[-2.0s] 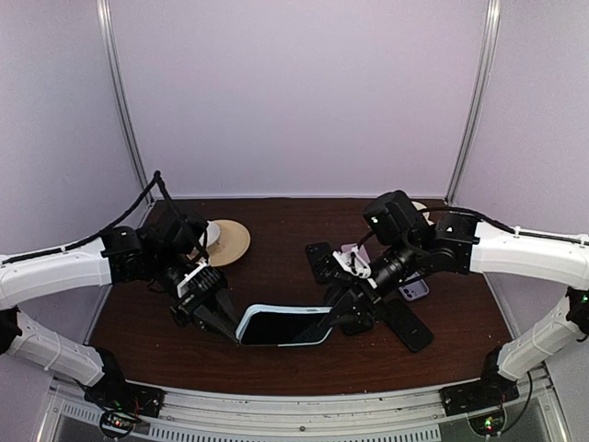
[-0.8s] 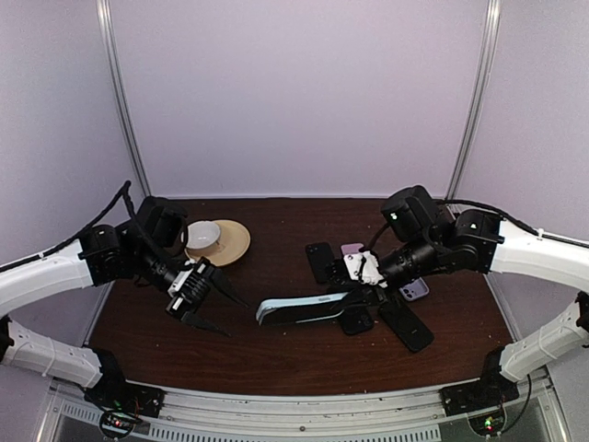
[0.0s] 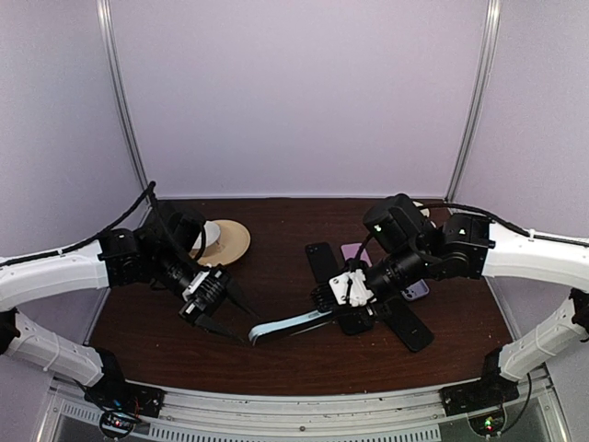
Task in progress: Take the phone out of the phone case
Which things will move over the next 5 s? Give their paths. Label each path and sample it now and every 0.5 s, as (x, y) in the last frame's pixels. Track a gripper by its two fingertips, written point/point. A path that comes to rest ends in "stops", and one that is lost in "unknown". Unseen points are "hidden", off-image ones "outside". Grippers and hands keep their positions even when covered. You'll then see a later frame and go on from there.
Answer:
light blue phone case: (294, 325) (289, 332) (285, 341) (285, 343) (297, 301) (310, 253) (307, 247) (299, 267) (296, 268) (292, 275) (288, 283)
silver-edged phone with black screen: (294, 329) (290, 336) (287, 346) (288, 350) (298, 305) (310, 258) (307, 253) (299, 272) (296, 273) (292, 280) (288, 288)
robot's left gripper: (261, 321)/(246, 342) (260, 331)/(249, 344) (254, 346)/(244, 356) (261, 337)/(241, 360) (259, 293)/(249, 324) (252, 262)/(250, 293) (254, 274)/(250, 298) (253, 270)/(250, 295) (253, 271)/(251, 295) (252, 269)/(250, 290) (254, 281)/(252, 295)
robot's right gripper: (323, 318)/(321, 314) (317, 321)/(316, 318) (317, 343)/(315, 340) (313, 341)/(312, 338) (327, 305)/(326, 301) (338, 262)/(339, 259) (332, 263)/(333, 259) (324, 280)/(325, 276) (320, 281)/(321, 277) (320, 283)/(321, 280) (311, 293)/(311, 290)

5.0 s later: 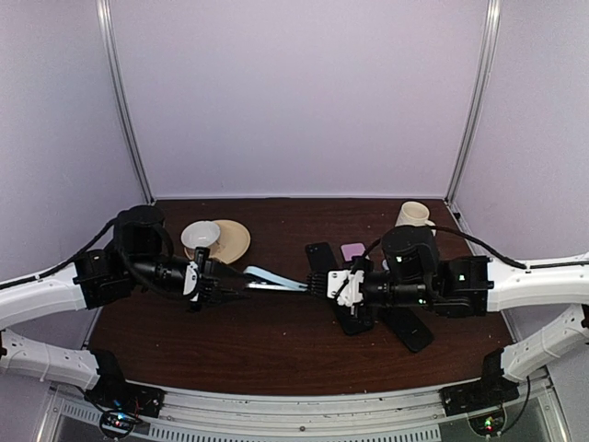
light blue phone case: (288, 283) (281, 284) (260, 278) (256, 275) (285, 281) (301, 292) (303, 301) (293, 303) (288, 295) (304, 267) (299, 270)
silver-edged phone with black screen: (289, 288) (282, 289) (263, 286) (258, 282) (285, 287) (303, 297) (305, 305) (294, 307) (290, 300) (304, 272) (299, 275)
robot's left gripper: (254, 280)/(252, 295) (253, 282)/(251, 293) (255, 283)/(252, 299) (252, 280)/(247, 303) (252, 283)/(246, 310) (251, 283)/(244, 311) (253, 284)/(246, 311) (254, 291)/(248, 310) (255, 283)/(250, 304) (245, 266)/(243, 288) (250, 273)/(247, 295)
robot's right gripper: (312, 293)/(312, 289) (304, 294)/(304, 290) (280, 292)/(281, 289) (275, 288)/(276, 284) (316, 286)/(316, 282) (341, 289)/(341, 285) (332, 304)/(332, 301) (322, 308)/(321, 304) (313, 303)/(312, 299) (332, 275)/(333, 271) (325, 278)/(326, 274)

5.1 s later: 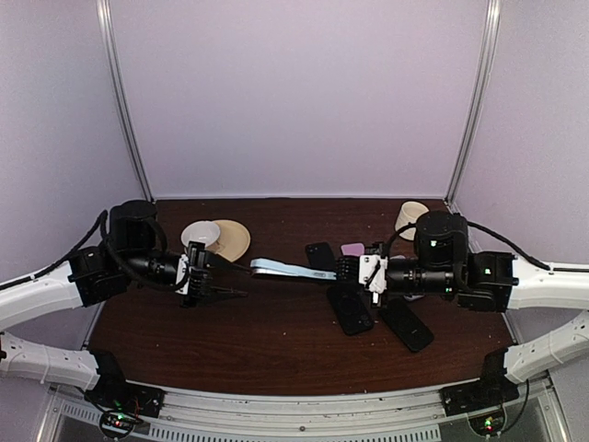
light blue phone case: (297, 271) (292, 273) (285, 277) (283, 282) (283, 291) (283, 299) (283, 303) (282, 301) (281, 302) hidden hidden
silver-edged phone with black screen: (297, 275) (293, 278) (285, 281) (284, 287) (282, 296) (281, 305) (281, 310) (279, 309) (277, 309) hidden hidden
robot's left gripper: (250, 273)/(247, 294) (253, 274)/(250, 295) (251, 280)/(251, 285) (251, 285)/(251, 289) (252, 290)/(251, 294) (253, 298)/(252, 302) (253, 298)/(252, 302) (253, 297)/(252, 301) (250, 299)/(249, 303) stops
robot's right gripper: (324, 279)/(325, 275) (317, 283)/(317, 279) (309, 286)/(309, 282) (308, 308)/(310, 264) (294, 305)/(298, 253) (268, 298)/(282, 253) (253, 299)/(264, 269) (256, 295)/(263, 277) (257, 299)/(260, 288) (250, 298)/(255, 284) (248, 296)/(252, 286)

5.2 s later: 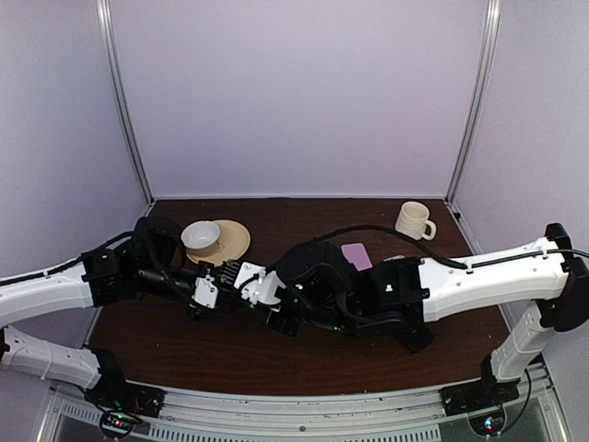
light blue phone case: hidden hidden hidden (317, 301) (293, 314) (278, 317) stops
silver-edged phone with black screen: hidden (273, 307) (261, 297) (231, 287) (222, 316) (226, 331) (236, 331) (241, 331) (240, 333) stops
robot's left gripper: (248, 300)/(247, 303) (248, 298)/(248, 302) (239, 287)/(239, 290) (208, 268)/(208, 272) (200, 315)/(199, 318) (214, 323)/(214, 325) (224, 314)/(225, 316) (224, 311)/(227, 315) (219, 313)/(223, 319) (209, 307)/(219, 322) (199, 275)/(217, 301)
robot's right gripper: (252, 294)/(254, 288) (258, 292)/(259, 289) (287, 297)/(288, 295) (309, 277)/(311, 275) (290, 285)/(292, 284) (270, 283)/(276, 282) (277, 279)/(300, 267) (327, 285)/(355, 269) (337, 307)/(368, 291) (339, 323)/(370, 306) (339, 322)/(366, 310)

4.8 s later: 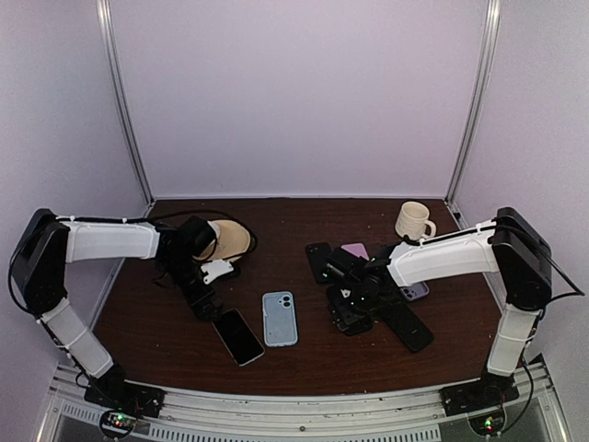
phone in black case: (350, 308) (350, 308) (350, 308) (348, 303) (330, 297) (310, 313) (292, 331) (285, 325) (277, 308) (279, 281) (282, 276)
robot's left gripper: (203, 294)/(219, 318) (188, 245)/(211, 272) (178, 238)/(205, 262) (212, 235)/(231, 255) (239, 241)/(241, 277) (259, 288)/(246, 323) (266, 297)/(257, 320) (263, 315)/(262, 318) (254, 285)/(253, 289) (252, 278)/(252, 282) (254, 275)/(254, 279)
robot's right gripper: (339, 322)/(365, 310) (338, 322)/(367, 310) (340, 323)/(367, 315) (340, 317)/(366, 306) (323, 296)/(347, 285) (309, 316)/(328, 314) (294, 341)/(310, 336) (290, 338)/(306, 331) (326, 290)/(343, 261) (336, 313)/(341, 269) (316, 299)/(320, 276)

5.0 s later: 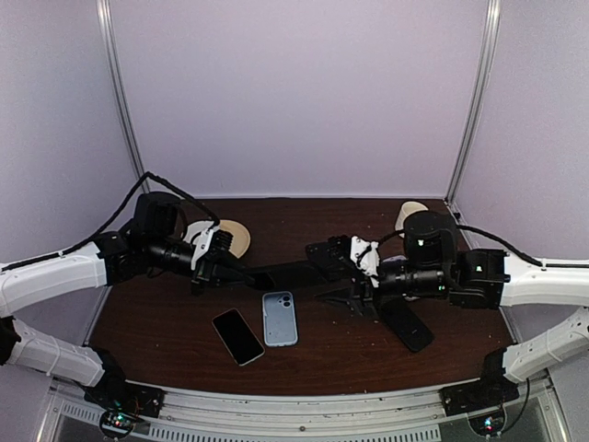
phone in black case: (283, 276) (284, 277) (286, 279) (296, 291) (299, 301) (292, 314) (290, 313) (289, 313) (289, 314) (284, 320) (281, 323)
robot's left gripper: (254, 275)/(254, 279) (254, 275)/(254, 279) (255, 274)/(253, 283) (244, 272)/(233, 308) (244, 290)/(231, 318) (248, 306)/(236, 327) (250, 316)/(242, 329) (252, 315)/(241, 332) (252, 318)/(244, 330) (247, 322)/(241, 330) (241, 337)/(234, 344)
robot's right gripper: (316, 297)/(319, 275) (311, 286)/(314, 270) (312, 279)/(312, 275) (324, 295)/(325, 291) (330, 306)/(330, 302) (326, 309)/(326, 305) (324, 309)/(324, 305) (323, 308)/(323, 303) (323, 309)/(322, 304) (322, 314)/(321, 310) (316, 322)/(315, 318)

